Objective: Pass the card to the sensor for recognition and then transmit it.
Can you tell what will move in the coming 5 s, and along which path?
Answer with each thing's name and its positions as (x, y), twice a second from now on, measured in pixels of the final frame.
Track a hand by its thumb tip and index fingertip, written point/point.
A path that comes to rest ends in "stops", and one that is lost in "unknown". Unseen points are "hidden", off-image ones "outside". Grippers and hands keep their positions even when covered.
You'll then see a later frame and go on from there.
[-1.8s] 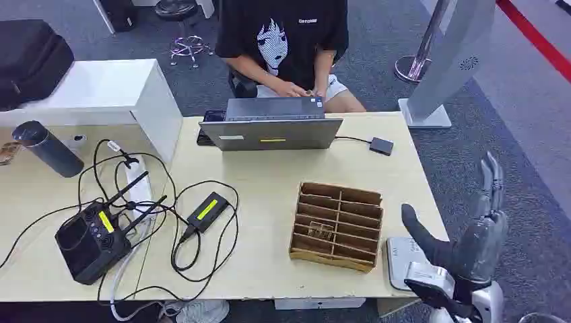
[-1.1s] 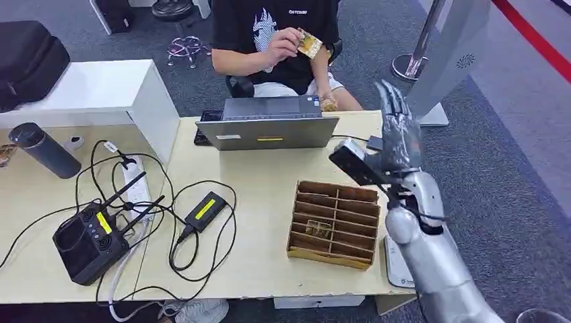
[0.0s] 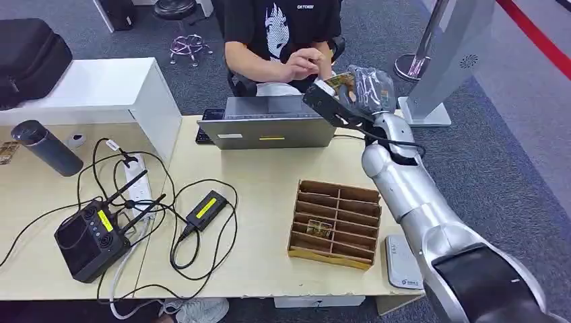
yellow printed card: (341, 83) (328, 104) (363, 161) (441, 221) (432, 236) (424, 248) (417, 249) (416, 244) (449, 203) (278, 95) (244, 87)
robot hand: (344, 87)/(350, 76) (341, 108)/(343, 95) (367, 166)/(374, 156) (445, 230)/(453, 220) (437, 242)/(442, 231) (429, 252)/(432, 239) (422, 254)/(426, 239) (420, 250)/(424, 235) (458, 209)/(463, 199) (285, 100)/(285, 85) (253, 93)/(251, 74)
human hand on the left: (313, 68)/(323, 59) (300, 72)/(303, 79) (285, 75)/(289, 84) (282, 76)/(283, 87) (286, 76)/(288, 87) (289, 75)/(292, 87) (288, 71)/(291, 83) (289, 72)/(292, 86) (289, 73)/(292, 87) (277, 69)/(280, 83) (238, 74)/(232, 87)
human hand on the right: outside (305, 79)/(300, 88) (289, 78)/(285, 90) (285, 85)/(282, 93) (290, 85)/(287, 93) (294, 85)/(291, 93) (294, 84)/(290, 92) (294, 84)/(291, 93) (294, 85)/(291, 93) outside (302, 77)/(300, 87)

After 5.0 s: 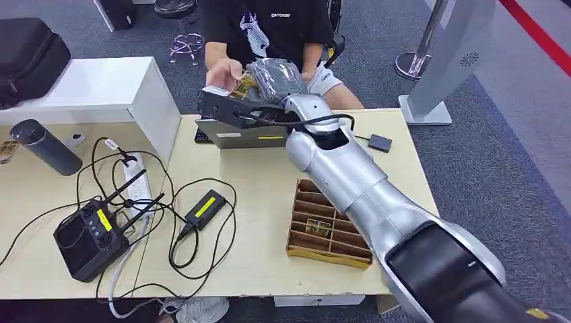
yellow printed card: (244, 87) (254, 88) (269, 87) (280, 86) (280, 84) (278, 85) (277, 85) (277, 87) (278, 85) (281, 83) (288, 84)
robot hand: (253, 93)/(251, 74) (258, 95)/(255, 76) (248, 137)/(251, 83) (260, 181)/(270, 104) (343, 226)/(368, 171) (358, 222)/(379, 173) (365, 218)/(377, 171) (366, 216)/(376, 170) (369, 212)/(374, 188) (370, 209)/(373, 198) (374, 202)/(376, 193)
human hand on the left: (238, 74)/(232, 87) (244, 86)/(249, 99) (263, 81)/(264, 91) (279, 78)/(278, 85) (281, 78)/(281, 89) (279, 78)/(280, 92) (279, 79)/(280, 93) (279, 80)/(279, 94) (278, 78)/(279, 91) (280, 76)/(282, 90) (287, 79)/(288, 91)
human hand on the right: (302, 77)/(300, 87) (303, 77)/(301, 87) (295, 81)/(293, 90) (289, 84)/(287, 92) (287, 84)/(286, 91) (285, 85)/(284, 92) (285, 85)/(284, 92) (285, 85)/(283, 93) (286, 83)/(283, 92) (289, 83)/(286, 91) (295, 85)/(293, 92)

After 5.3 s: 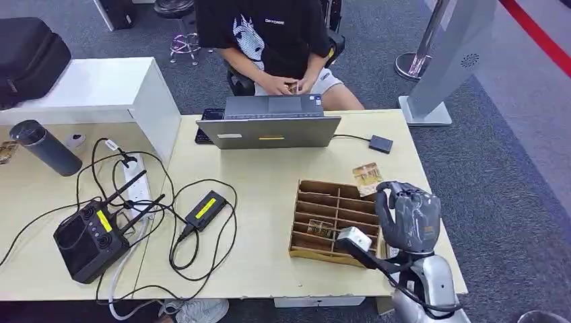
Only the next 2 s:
tan printed card: (368, 179) (337, 137) (315, 111) (299, 94) (283, 77)
robot hand: (380, 194)/(381, 186) (355, 146)/(354, 137) (338, 123)/(340, 109) (329, 115)/(334, 96) (319, 108)/(329, 84)
human hand on the left: (294, 81)/(291, 93) (294, 79)/(290, 93) (290, 76)/(285, 89) (283, 73)/(279, 82) (276, 69)/(273, 75)

